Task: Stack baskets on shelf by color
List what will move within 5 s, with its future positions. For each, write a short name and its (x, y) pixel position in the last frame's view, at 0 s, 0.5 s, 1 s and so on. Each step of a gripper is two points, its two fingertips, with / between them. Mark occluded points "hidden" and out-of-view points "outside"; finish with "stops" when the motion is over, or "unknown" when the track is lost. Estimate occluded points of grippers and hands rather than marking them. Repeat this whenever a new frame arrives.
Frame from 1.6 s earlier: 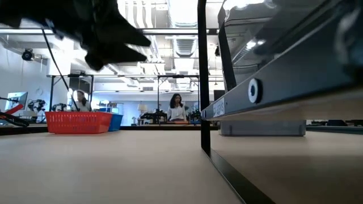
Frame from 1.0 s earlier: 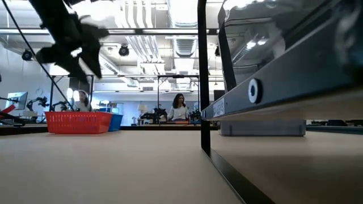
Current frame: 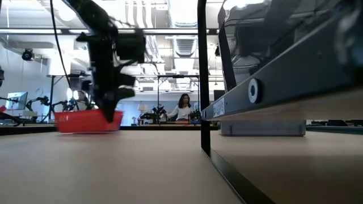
red plastic basket: (89, 121) (128, 76) (167, 30) (168, 30) (171, 30) (177, 32) (193, 42) hidden hidden hidden hidden
robot's left gripper: (108, 120)/(109, 120) (155, 55)/(155, 55) (168, 21)/(168, 21) (167, 23)/(167, 22) (167, 22)/(167, 21) (173, 13)/(173, 13) outside outside (155, 29)/(155, 13) (161, 30)/(162, 12) (161, 31)/(161, 13)
robot's right gripper: outside outside outside outside (186, 11)/(184, 11) (194, 19)/(194, 19) (206, 39)/(206, 39) outside outside stops

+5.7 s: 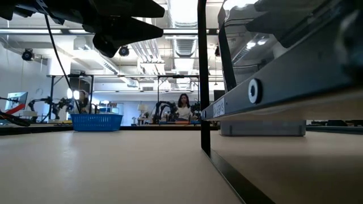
blue plastic basket: (96, 122) (96, 122) (96, 122) (96, 122) (95, 122) (94, 122) (112, 100) (160, 44) (199, 21) (209, 12) hidden
robot's left gripper: (160, 32)/(161, 14) (161, 31)/(161, 13) (161, 30)/(161, 12) (146, 34)/(151, 20) (104, 86)/(112, 86) (115, 115)/(123, 115) (115, 121)/(116, 121) (153, 46)/(153, 46) (199, 14)/(199, 14) (212, 6)/(212, 6) (212, 0)/(212, 0)
robot's right gripper: outside outside outside outside outside outside outside outside outside (225, 1)/outside (231, 10)/(231, 10)

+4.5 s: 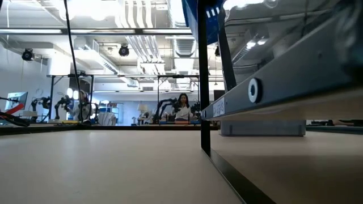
robot's left gripper: (212, 6)/(212, 6) (212, 0)/(212, 0) outside outside outside outside outside outside outside outside outside
robot's right gripper: (225, 1)/outside (231, 10)/(231, 10) outside outside outside outside outside outside outside outside outside

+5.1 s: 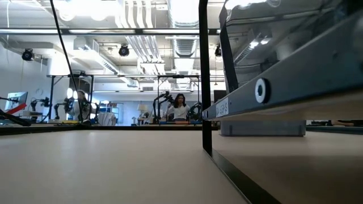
translucent gray bin: (263, 118) (263, 118) (263, 118) (263, 118) (263, 118) (263, 118) (265, 118) (265, 118) (265, 118) (262, 117) (232, 114)
robot's right gripper: outside outside outside outside outside (280, 74)/(279, 74) (277, 103)/(274, 102) (273, 125)/(273, 125) (232, 81)/(233, 81) (235, 118)/(234, 118) (193, 107)/(193, 107)

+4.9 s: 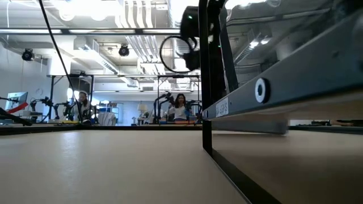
translucent gray bin: (247, 114) (173, 112) (150, 116) (149, 116) (149, 116) (150, 116) (166, 115) (184, 81) (183, 77) (178, 93) (172, 111)
robot's left gripper: outside outside outside outside (188, 73)/(196, 70) (181, 106)/(191, 105) (172, 111)/(172, 111) (175, 56)/(175, 56) (177, 48)/(177, 48) (170, 85)/(170, 85) (165, 98)/(166, 98)
robot's right gripper: (207, 113)/(207, 113) (134, 99)/(134, 99) (121, 53)/(127, 60) outside outside outside outside stops

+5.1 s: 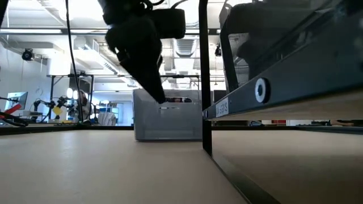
translucent gray bin: (171, 115) (166, 107) (175, 62) (200, 11) hidden hidden hidden hidden hidden hidden hidden
translucent gray bin: (290, 42) (290, 42) (290, 42) (290, 42) (290, 42) (288, 42) (283, 40) (283, 40) (286, 38) (298, 34) (298, 33)
robot's left gripper: (163, 101)/(162, 102) (149, 109)/(148, 110) (155, 56)/(155, 56) outside outside outside outside outside outside outside outside

